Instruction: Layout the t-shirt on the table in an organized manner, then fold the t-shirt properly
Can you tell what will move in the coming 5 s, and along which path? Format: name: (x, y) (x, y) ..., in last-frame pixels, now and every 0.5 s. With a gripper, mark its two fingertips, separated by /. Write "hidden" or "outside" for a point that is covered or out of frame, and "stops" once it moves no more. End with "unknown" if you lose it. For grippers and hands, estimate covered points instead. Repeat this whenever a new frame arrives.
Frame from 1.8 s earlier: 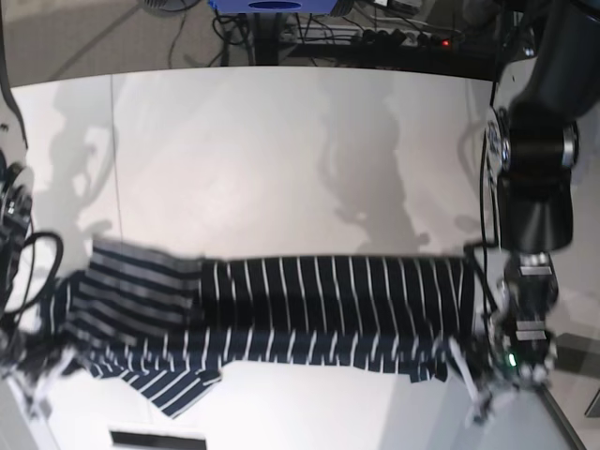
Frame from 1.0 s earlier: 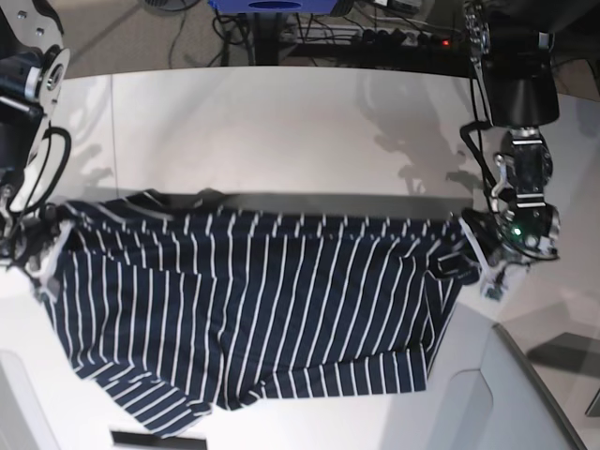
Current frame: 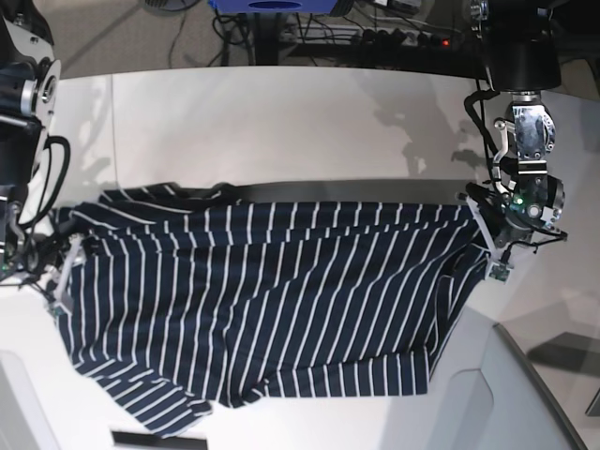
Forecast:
navy striped t-shirt: (248, 297) (254, 286) (253, 284) (253, 282) (249, 275) (240, 259) (232, 242) (233, 243) (236, 245) stops
robot's left gripper: (502, 231)/(500, 231) (548, 266)/(497, 249) (478, 253)/(478, 253) (473, 239)/(473, 239) (474, 240)/(473, 240) (471, 241)/(470, 241) (453, 256)/(452, 256) (445, 254)/(445, 254) (462, 256)/(462, 256) (491, 275)/(491, 275) (524, 143)/(495, 149)
robot's right gripper: (92, 255)/(68, 264) (63, 258)/(17, 269) (144, 198)/(102, 206) (152, 207)/(123, 211) (93, 165)/(92, 166) (75, 95)/(73, 95) (83, 83)/(54, 89) (63, 199)/(35, 200) (50, 222)/(49, 222) (46, 245)/(45, 245) (46, 213)/(6, 208)

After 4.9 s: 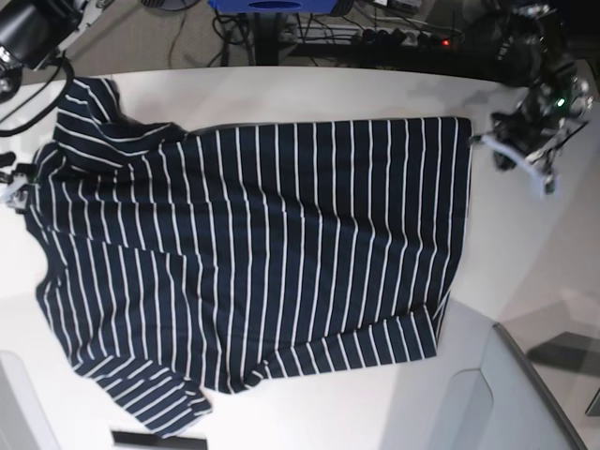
navy striped t-shirt: (237, 247) (237, 247) (237, 247) (237, 247) (237, 247) (237, 247) (236, 243) (232, 221) (232, 235) (233, 249) (233, 257)
robot's left gripper: (502, 166)/(499, 166) (515, 125)/(484, 139) (466, 128)/(435, 141) (476, 126)/(450, 143) (443, 140)/(432, 146) (439, 138)/(437, 139) (441, 136)/(439, 137) (458, 133)/(456, 134) (463, 129)/(461, 129) (464, 167)/(462, 167) (465, 198)/(463, 198)
robot's right gripper: (31, 220)/outside (45, 155)/(9, 146) (55, 144)/(19, 135) (56, 130)/(21, 121) (74, 144)/(43, 130) (80, 142)/(59, 131) (97, 139)/(91, 136) (63, 102)/(62, 102) (70, 117)/(69, 117) (65, 177)/(64, 177) (94, 220)/(93, 220)

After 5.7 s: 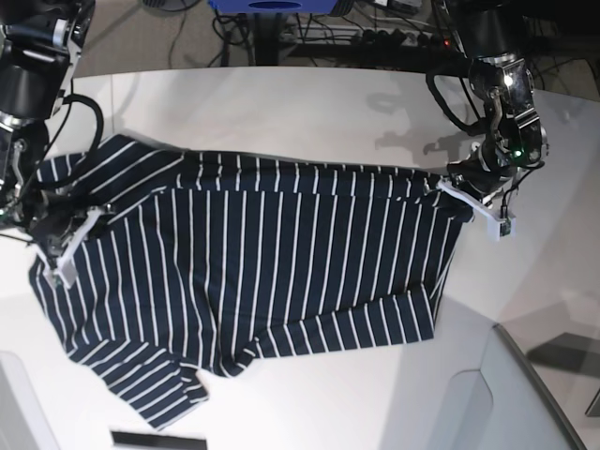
navy striped t-shirt: (233, 262) (234, 268) (235, 274) stops
robot's left gripper: (455, 202)/(453, 203) (465, 212)/(463, 212) (482, 212)/(480, 212) (469, 232)/(467, 232) (534, 221)/(487, 239) (520, 144)/(481, 167) (517, 145)/(478, 168) (498, 154)/(462, 181) (489, 191)/(465, 212) (477, 209)/(457, 229) (466, 210)/(464, 211)
robot's right gripper: (109, 236)/(108, 236) (84, 246)/(83, 246) (86, 253)/(86, 253) (96, 273)/(86, 272) (59, 236)/(25, 227) (85, 168)/(61, 147) (67, 195)/(52, 171) (69, 179)/(68, 177) stops

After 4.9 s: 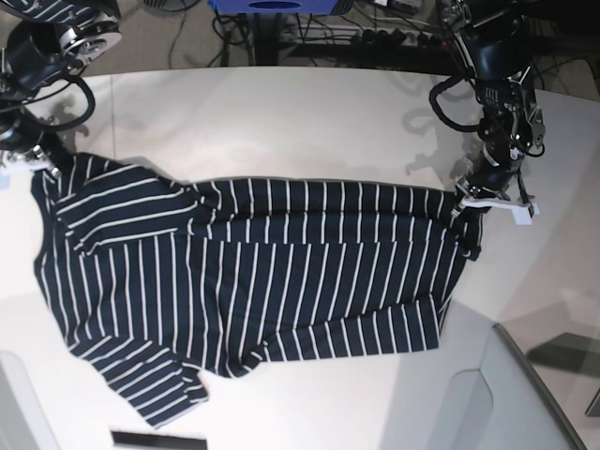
navy striped t-shirt: (238, 273) (240, 272) (247, 285) (247, 285) (250, 270) (253, 247) (255, 218) (256, 204) (257, 200) stops
robot's left gripper: (465, 210)/(464, 212) (482, 227)/(480, 228) (494, 236)/(493, 238) (497, 236)/(496, 238) (502, 234)/(501, 235) (494, 183)/(492, 184) (497, 147)/(495, 148) (495, 126)/(494, 127) (497, 120)/(496, 121) (498, 120)/(495, 122) (572, 99)/(542, 129)
robot's right gripper: (66, 176)/(65, 175) (42, 210)/(41, 209) (31, 242)/(29, 241) (32, 233)/(31, 233) (33, 230)/(32, 230) (42, 184)/(41, 183) (47, 141)/(46, 140) (51, 120)/(50, 120) (52, 119)/(51, 118) (56, 121)/(47, 116) (27, 139)/(3, 128)

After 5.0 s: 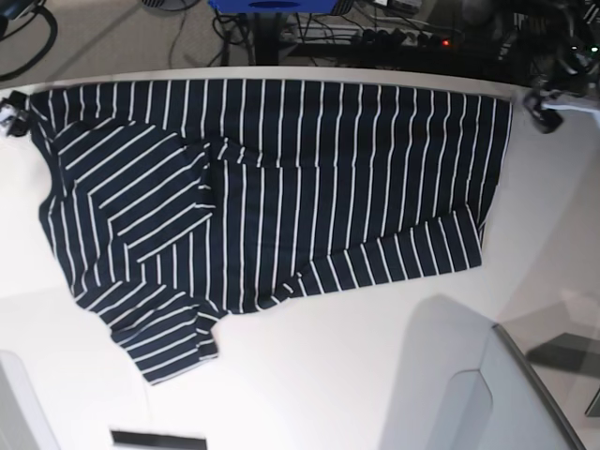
robot's left gripper: (572, 99)/(542, 129) (512, 186)/(511, 186) (484, 193)/(484, 193) (468, 192)/(441, 215) (463, 211)/(437, 235) (463, 217)/(439, 242) (464, 228)/(441, 254) (450, 233)/(450, 234) (449, 230)/(449, 230) stops
robot's right gripper: (27, 139)/(3, 128) (71, 180)/(70, 181) (82, 177)/(81, 177) (82, 176)/(82, 176) (82, 176)/(82, 176) (82, 176)/(82, 176) (82, 176)/(81, 176) (80, 226)/(79, 226) (100, 303)/(76, 293) (72, 284)/(48, 271) (68, 265)/(48, 254)

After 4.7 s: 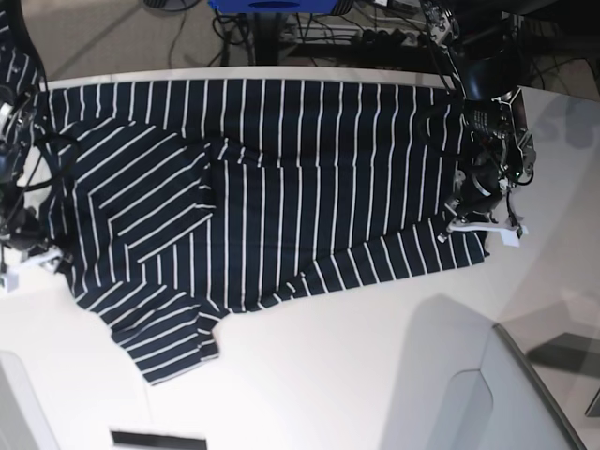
robot's left gripper: (454, 229)/(453, 230) (454, 229)/(453, 230) (454, 229)/(453, 230) (454, 229)/(453, 229) (458, 229)/(457, 229) (458, 228)/(457, 229) (458, 229)/(457, 229) (463, 232)/(462, 233) (484, 275)/(483, 276) (483, 266)/(482, 267) (481, 250)/(480, 251)
robot's right gripper: (68, 274)/(44, 260) (60, 258)/(59, 257) (52, 267)/(51, 267) (67, 226)/(65, 226) (78, 236)/(48, 233) (108, 260)/(83, 254) (108, 246)/(94, 243) (105, 255)/(104, 255) (99, 338)/(98, 338) (107, 328)/(105, 328) (105, 283)/(104, 284)

